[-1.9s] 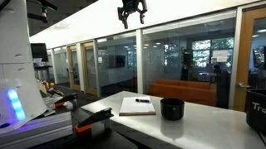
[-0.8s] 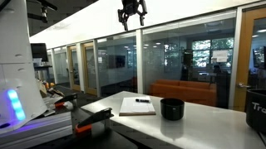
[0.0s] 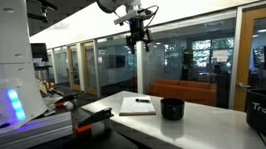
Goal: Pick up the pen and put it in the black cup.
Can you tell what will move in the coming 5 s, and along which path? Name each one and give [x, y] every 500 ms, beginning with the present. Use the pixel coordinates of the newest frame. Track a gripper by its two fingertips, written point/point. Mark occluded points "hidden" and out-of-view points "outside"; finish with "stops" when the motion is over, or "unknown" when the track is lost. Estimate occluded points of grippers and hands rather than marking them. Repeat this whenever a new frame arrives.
gripper: [147, 52]/[134, 54] [154, 64]/[141, 66] [155, 67]/[142, 68] [147, 69]/[136, 71] [147, 69]/[136, 71] [146, 70]/[135, 72] [147, 78]/[137, 79] [147, 91]/[137, 90] [148, 92]/[139, 91] [149, 92]/[140, 91] [147, 95]/[140, 94]

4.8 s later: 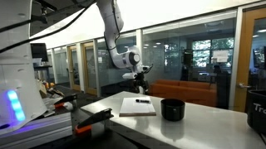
black marker pen: [143, 101] [143, 101] [143, 101] [143, 101] [143, 101] [143, 101] [143, 101] [144, 102] [145, 101] [148, 96] [151, 87]
gripper: [147, 94]/[139, 92] [149, 95]/[142, 93] [148, 95]/[142, 93] [147, 93]/[143, 91] [146, 97]/[143, 95] [145, 100]/[142, 98] [148, 103]/[145, 100] [145, 103]/[143, 100] [143, 102]/[142, 100] [147, 100]/[146, 99] [148, 86]/[147, 86]

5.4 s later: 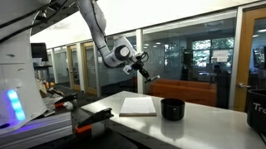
black marker pen: [152, 79] [158, 77] [166, 79] [173, 82] [175, 87] [179, 91] [182, 96] [178, 103] [174, 106] [171, 106] [171, 106]
gripper: [150, 81]/[149, 80] [155, 78]/[155, 78] [163, 81]/[162, 81] [170, 84]/[169, 84] [173, 89]/[172, 89] [170, 97]/[169, 97] [179, 98]/[178, 97] [180, 99]/[177, 99] [173, 97]/[168, 95] [157, 85]/[151, 84] [150, 88]/[142, 87]

